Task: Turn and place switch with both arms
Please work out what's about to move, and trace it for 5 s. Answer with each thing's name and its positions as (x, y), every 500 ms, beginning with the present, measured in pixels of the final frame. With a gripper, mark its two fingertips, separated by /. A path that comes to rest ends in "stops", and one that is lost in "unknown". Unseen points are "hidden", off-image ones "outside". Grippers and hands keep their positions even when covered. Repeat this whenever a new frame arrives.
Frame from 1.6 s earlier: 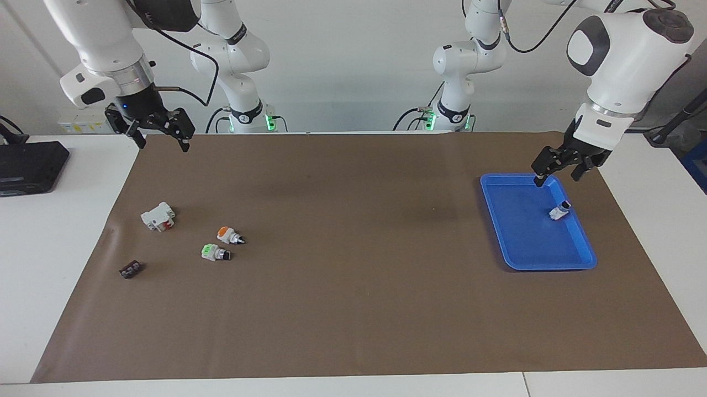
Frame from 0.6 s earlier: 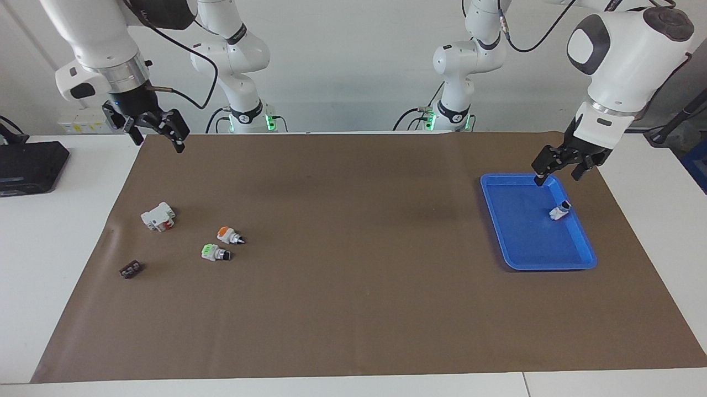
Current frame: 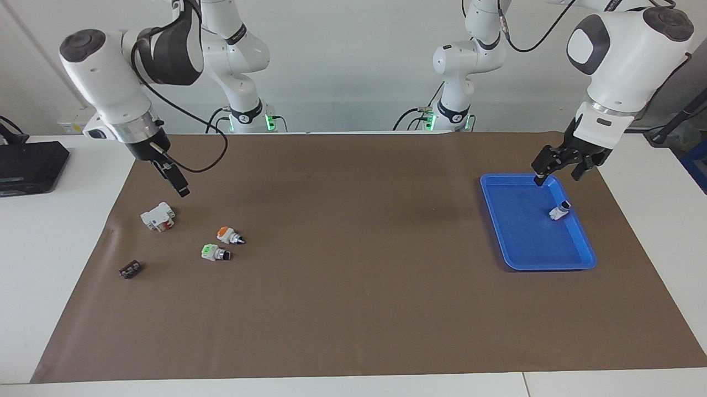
robot's right gripper: (168, 175)/(185, 194) (186, 224)/(191, 246) (209, 242)/(206, 265) (214, 243)/(206, 267) (219, 240)/(212, 265) (218, 245)/(213, 268) (221, 247)/(217, 267) (220, 247)/(216, 267) stops

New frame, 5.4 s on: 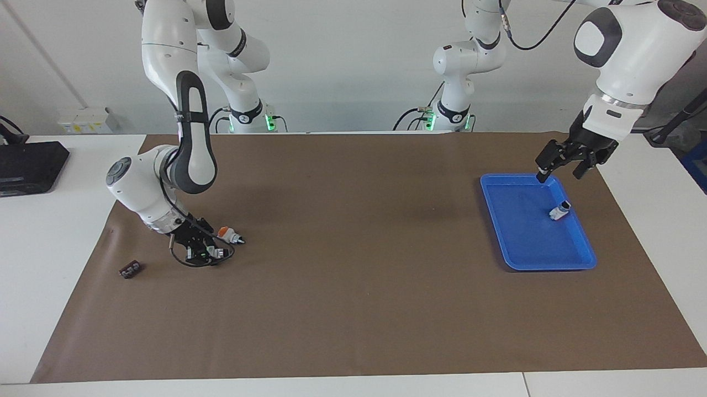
green-capped white selector switch: (214, 253) (247, 242) (343, 210) (415, 173) (428, 181) (437, 178) stops
robot's left gripper: (542, 180)/(576, 176) (542, 180)/(576, 176) (539, 180)/(573, 177) (507, 177)/(533, 179) (472, 167)/(486, 171) (448, 161)/(460, 166) (447, 166)/(456, 169) (447, 172)/(453, 174) stops
robot's right gripper: (217, 252)/(216, 264) (246, 243)/(251, 252) (342, 213)/(345, 221) (415, 176)/(418, 185) (429, 182)/(430, 193) (440, 178)/(442, 188) stops

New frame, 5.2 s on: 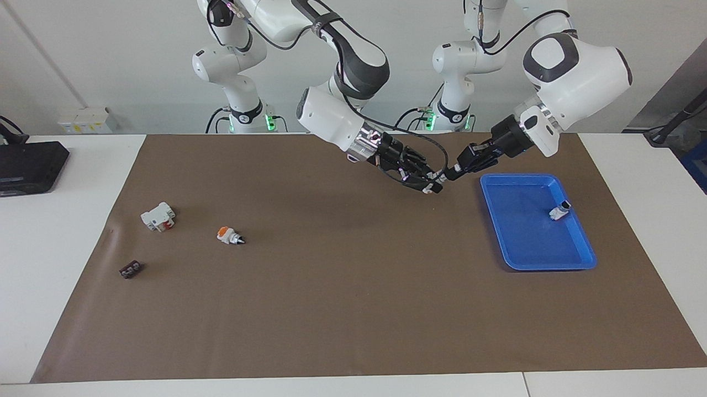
green-capped white selector switch: (437, 180) (437, 181) (437, 181) (436, 183) (436, 185) (436, 186) (436, 187) (438, 191) (446, 197) (469, 204) (515, 210)
robot's left gripper: (449, 177)/(451, 177) (450, 177)/(451, 177) (450, 178)/(450, 176) (449, 179)/(448, 176) (449, 179)/(448, 176) (450, 179)/(447, 175) (450, 180)/(447, 177) (451, 180)/(448, 177) (459, 186)/(456, 183) (485, 194)/(481, 192) (535, 202)/(532, 199)
robot's right gripper: (439, 180)/(441, 190) (438, 180)/(440, 190) (438, 181)/(440, 191) (437, 183)/(439, 192) (437, 183)/(439, 193) (437, 184)/(439, 194) (438, 186)/(440, 196) (438, 186)/(440, 196) (435, 178)/(440, 196) (391, 205)/(405, 214) (299, 237)/(329, 242)

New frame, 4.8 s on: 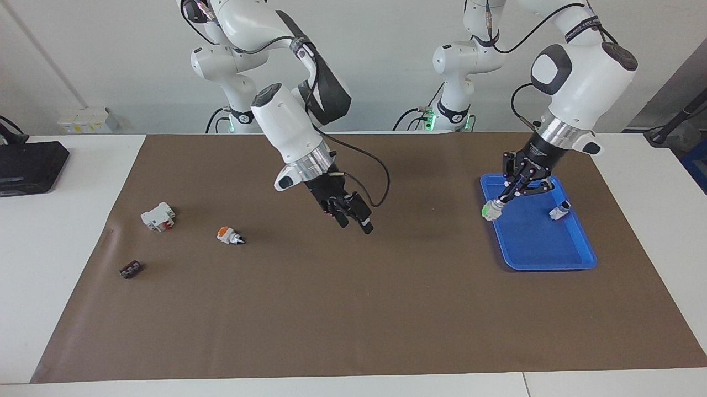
green-capped white selector switch: (494, 208) (543, 213) (549, 220) (542, 221) (539, 221) (539, 217) (539, 217) (542, 221) stops
robot's left gripper: (511, 200)/(508, 197) (558, 205)/(556, 203) (561, 216)/(560, 214) (554, 218)/(554, 215) (550, 219)/(551, 216) (550, 214)/(551, 212) (550, 215)/(551, 213) (553, 216)/(555, 213) (555, 216)/(560, 209) (542, 213)/(549, 206) (544, 190)/(556, 187)
robot's right gripper: (343, 227)/(366, 233) (248, 225)/(283, 228) (163, 166)/(203, 170) (138, 147)/(178, 152) (138, 151)/(178, 155) (146, 144)/(185, 148) (142, 142)/(181, 145) stops

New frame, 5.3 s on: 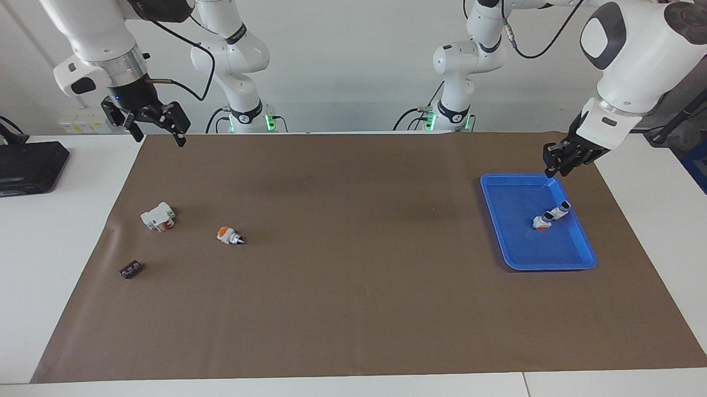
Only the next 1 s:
robot's left gripper: (550, 174)/(563, 173) (548, 150)/(583, 150) (544, 149)/(584, 150)

